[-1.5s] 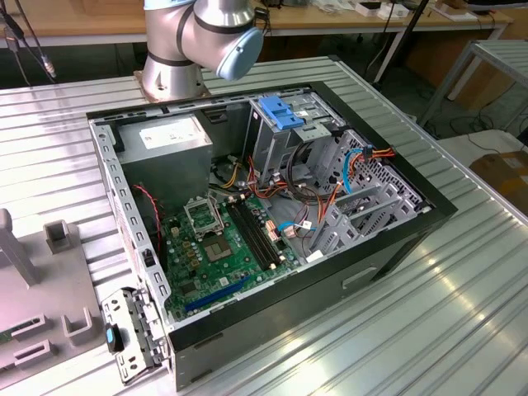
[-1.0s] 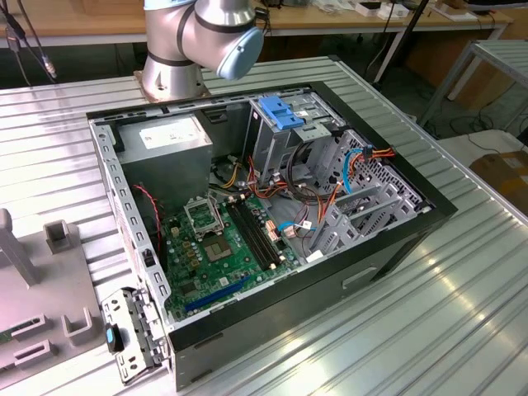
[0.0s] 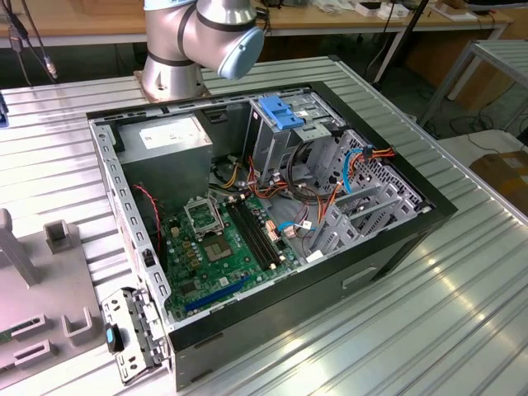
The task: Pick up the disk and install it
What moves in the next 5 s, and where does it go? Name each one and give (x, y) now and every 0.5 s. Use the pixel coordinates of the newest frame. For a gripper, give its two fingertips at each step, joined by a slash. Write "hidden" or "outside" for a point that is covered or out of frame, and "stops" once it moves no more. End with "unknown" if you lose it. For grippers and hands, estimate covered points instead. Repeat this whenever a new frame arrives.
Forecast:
hard disk in blue caddy: (2, 111) (5, 100) (8, 88) (11, 77) (15, 68) (24, 59) (31, 57) (37, 56) (44, 55) (53, 53) (65, 52)
gripper: outside outside outside outside outside outside outside outside outside (12, 5)/(14, 20) (25, 5)/(28, 20)

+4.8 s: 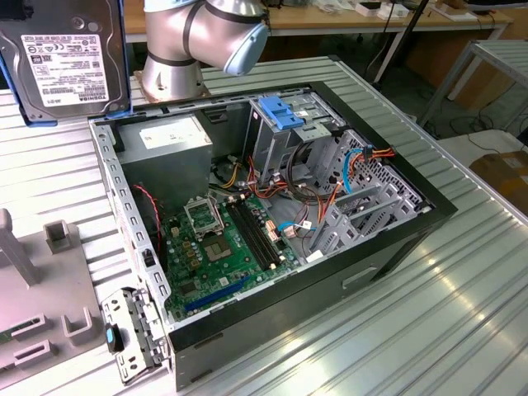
hard disk in blue caddy: (59, 53) (74, 52) (86, 51) (96, 50) (108, 49) (118, 49) (128, 49) (142, 48) (156, 48) (168, 47) (177, 47)
gripper: (19, 5)/(21, 20) (35, 6)/(38, 20) (52, 6)/(56, 20) (62, 6)/(66, 20) (74, 6)/(79, 20) (85, 7)/(90, 21) (98, 7)/(103, 21) (113, 8)/(119, 21) (130, 8)/(137, 22) (140, 9)/(147, 22) (154, 10)/(161, 22)

